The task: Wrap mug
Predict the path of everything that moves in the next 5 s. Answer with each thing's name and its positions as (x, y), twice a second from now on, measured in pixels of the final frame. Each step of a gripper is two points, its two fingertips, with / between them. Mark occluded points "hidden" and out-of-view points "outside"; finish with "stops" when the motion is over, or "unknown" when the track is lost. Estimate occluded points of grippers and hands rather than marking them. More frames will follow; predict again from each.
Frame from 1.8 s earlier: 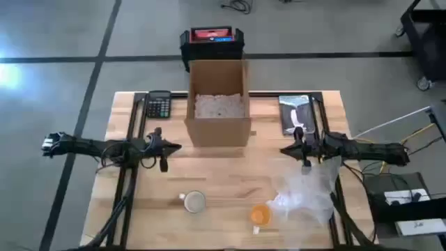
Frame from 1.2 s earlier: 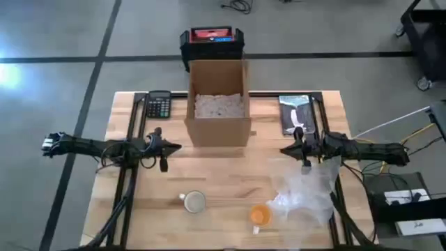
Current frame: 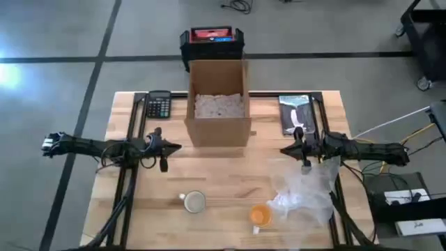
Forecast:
clear bubble wrap sheet: (302, 185) (302, 185) (302, 185) (302, 185) (302, 185) (301, 185) (281, 178) (243, 171) (231, 169) (226, 169) (222, 167)
left gripper: (182, 146)/(182, 147) (183, 144)/(183, 146) (185, 144)/(185, 145) (219, 152)/(218, 159) (253, 161)/(252, 173) (267, 164)/(267, 168) (236, 156)/(236, 159) (197, 146)/(196, 149) (184, 155)/(183, 157) (178, 167)/(177, 170) (176, 175)/(172, 180)
right gripper: (280, 150)/(280, 151) (280, 150)/(280, 151) (280, 150)/(280, 151) (280, 150)/(280, 151) (280, 150)/(280, 151) (279, 150)/(279, 151) (286, 144)/(286, 145) (279, 142)/(279, 144) (273, 150)/(274, 155) (268, 159)/(270, 169) (266, 165)/(269, 177)

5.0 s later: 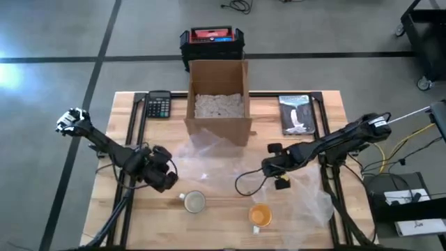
clear bubble wrap sheet: (222, 167) (223, 167) (223, 167) (223, 167) (222, 167) (222, 169) (220, 172) (219, 173) (219, 174) (219, 174) (217, 177)
left gripper: (176, 175)/(172, 180) (187, 170)/(181, 182) (198, 166)/(192, 179) (188, 173)/(182, 184) (177, 179)/(174, 182) (185, 168)/(183, 171) (175, 180)/(172, 184) (185, 179)/(183, 188) (196, 188)/(190, 198) (202, 195)/(199, 200) (211, 177)/(209, 181)
right gripper: (266, 165)/(269, 177) (262, 166)/(266, 178) (258, 169)/(261, 179) (254, 172)/(256, 177) (247, 170)/(249, 173) (258, 175)/(259, 178) stops

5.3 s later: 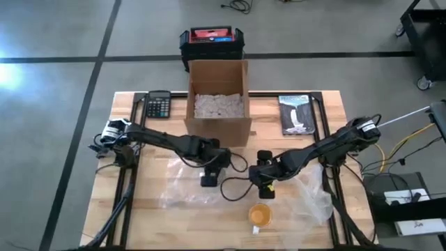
clear bubble wrap sheet: (215, 179) (215, 179) (215, 179) (213, 179) (209, 180) (204, 180) (203, 180) (203, 180) (204, 179) (200, 179) (198, 178)
left gripper: (217, 162)/(216, 167) (218, 157)/(215, 167) (207, 158)/(204, 172) (203, 162)/(200, 175) (207, 164)/(204, 177) (210, 167)/(208, 179) (215, 169)/(213, 178) (218, 171)/(217, 175) stops
right gripper: (257, 178)/(258, 181) (263, 172)/(264, 181) (265, 170)/(268, 182) (253, 171)/(257, 181) (235, 171)/(237, 178) (216, 171)/(217, 174) (213, 169)/(213, 173) (214, 168)/(215, 172) (231, 162)/(233, 173) (224, 165)/(225, 176) (220, 170)/(221, 176)

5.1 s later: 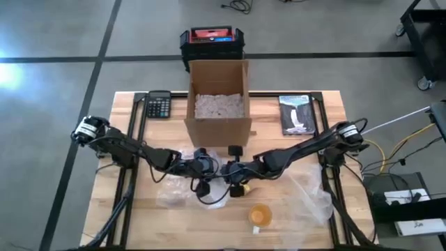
clear bubble wrap sheet: (197, 178) (197, 179) (197, 180) (197, 181) (197, 181) (196, 181) (196, 181) (196, 180) (198, 179) (206, 178) (211, 180)
left gripper: (219, 172)/(218, 176) (219, 173)/(219, 176) (220, 174)/(219, 177) (220, 174)/(220, 177) (221, 174)/(220, 177) (215, 172)/(214, 175) (197, 168)/(195, 174) (178, 169)/(174, 178) (180, 173)/(179, 175) (209, 170)/(208, 173) (221, 177)/(221, 180)
right gripper: (220, 171)/(220, 176) (218, 172)/(219, 177) (216, 174)/(217, 178) (215, 176)/(215, 179) (216, 174)/(217, 180) (213, 178)/(213, 181) (213, 178)/(213, 181) stops

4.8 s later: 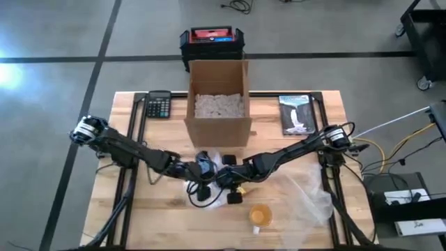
clear bubble wrap sheet: (210, 179) (213, 182) (211, 183) (211, 184) (211, 184) (211, 185) (214, 185) (216, 185) stops
left gripper: (220, 175)/(220, 178) (223, 180)/(222, 183) (223, 180)/(222, 183) (212, 175)/(210, 180) (200, 169)/(198, 178) (198, 178)/(196, 185) (211, 181)/(210, 185) (221, 179)/(220, 182) (218, 180)/(217, 184) (210, 183)/(207, 189) (214, 190)/(213, 192)

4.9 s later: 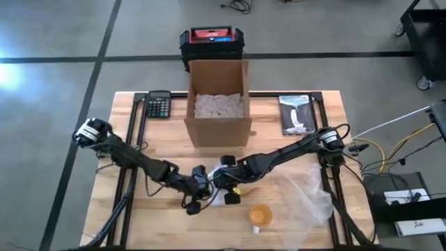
left gripper: (213, 192)/(211, 195) (220, 181)/(219, 183) (220, 182)/(219, 185) (219, 181)/(219, 184) (209, 193)/(208, 196) (216, 184)/(215, 186) (220, 181)/(219, 184) (221, 182)/(221, 185) (221, 183)/(220, 186) (221, 183)/(220, 186) (208, 184)/(207, 188)
right gripper: (211, 178)/(212, 181) (211, 178)/(212, 181) (212, 177)/(212, 180) (211, 178)/(212, 181) (210, 178)/(211, 181) (210, 178)/(211, 181) (218, 176)/(219, 181) (227, 173)/(228, 181) (226, 181)/(228, 189) (220, 181)/(221, 185) (216, 180)/(217, 183)

